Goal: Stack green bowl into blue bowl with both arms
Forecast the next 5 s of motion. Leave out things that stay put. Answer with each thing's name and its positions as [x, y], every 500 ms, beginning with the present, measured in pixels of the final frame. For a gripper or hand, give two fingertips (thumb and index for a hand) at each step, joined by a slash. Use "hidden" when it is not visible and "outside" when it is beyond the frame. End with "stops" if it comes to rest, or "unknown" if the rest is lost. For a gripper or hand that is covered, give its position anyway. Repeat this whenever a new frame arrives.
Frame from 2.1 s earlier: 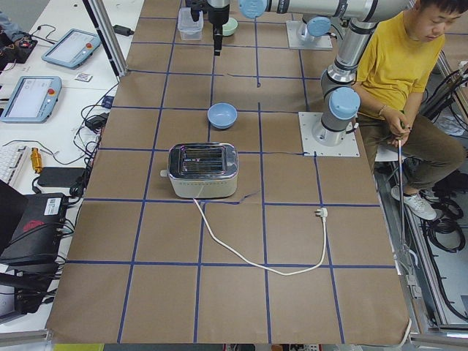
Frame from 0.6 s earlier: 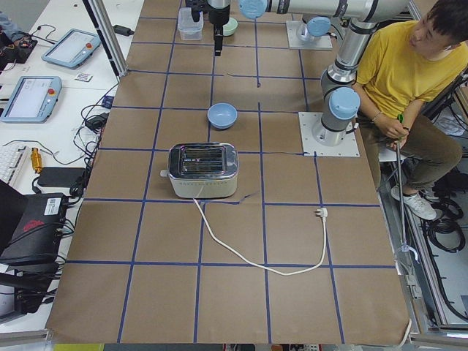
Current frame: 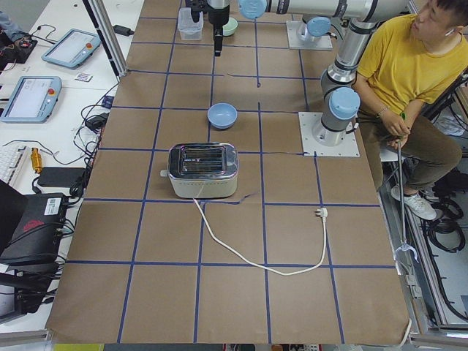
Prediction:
blue bowl: [222, 116] [222, 116] [222, 116] [222, 116] [222, 116] [222, 116] [222, 116] [217, 98] [210, 78] [215, 74] [220, 70]
hand on the left: [407, 127]/[407, 135] outside outside outside outside outside [362, 97]/[358, 105] [367, 102]/[364, 110] [374, 108]/[371, 117] [376, 108]/[372, 116] [378, 107]/[374, 116]
robot's left gripper: [219, 58]/[218, 43] [219, 58]/[219, 44] [218, 59]/[218, 45] [216, 75]/[217, 60] [213, 107]/[213, 92] [217, 127]/[218, 113] [221, 131]/[221, 122] [220, 120]/[220, 120] [214, 88]/[214, 88] [222, 73]/[222, 73] [226, 76]/[226, 76]
robot's right gripper: outside outside outside outside [226, 0]/outside [229, 21]/[228, 11] [232, 31]/[227, 22] [234, 36]/[229, 27] [236, 38]/[232, 30] [234, 37]/[233, 34] [234, 30]/[234, 30]

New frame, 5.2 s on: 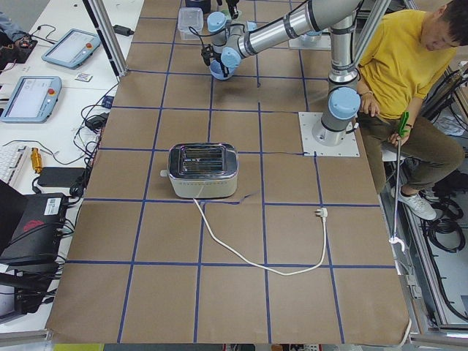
green bowl: [227, 17] hidden hidden hidden hidden [230, 49] [226, 56] [224, 62] [223, 67] stops
hand on the left: [379, 107]/[374, 116] [377, 108]/[371, 116] [379, 107]/[373, 115] [389, 101]/[386, 109] [399, 96]/[398, 103] [400, 94]/[401, 100] [368, 101]/[366, 109] [362, 106]/[359, 113] [363, 110]/[360, 116] [365, 117]/[361, 120] [364, 112]/[361, 119]
robot's left gripper: [227, 77]/[226, 76] [220, 73]/[218, 64] [211, 68]/[210, 55] [210, 62]/[211, 48] [213, 61]/[213, 46] stops
robot's right gripper: [233, 26]/[233, 25] [229, 13]/[229, 12] [228, 16]/[228, 15] [225, 28]/[225, 28] [221, 48]/[222, 47] [223, 60]/[223, 59] [217, 66]/[218, 66] [219, 71]/[220, 70] [214, 69]/[221, 59] [206, 47]/[211, 35] [208, 14]/[212, 3]

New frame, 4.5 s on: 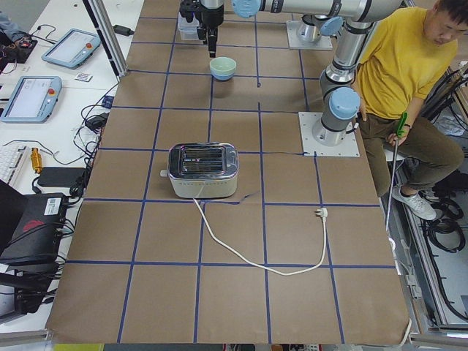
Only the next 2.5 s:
reacher stick with green handle: [393, 179] [394, 180] [398, 180] [400, 180] [402, 180] [403, 180]
hand on the left: [365, 117]/[361, 120] [365, 112]/[361, 119] [373, 118]/[368, 127] [388, 119]/[383, 128] [402, 120]/[399, 129] [417, 121]/[414, 130]
robot's right gripper: [206, 46]/[211, 33] [208, 12]/[212, 1] [216, 0]/outside outside outside outside

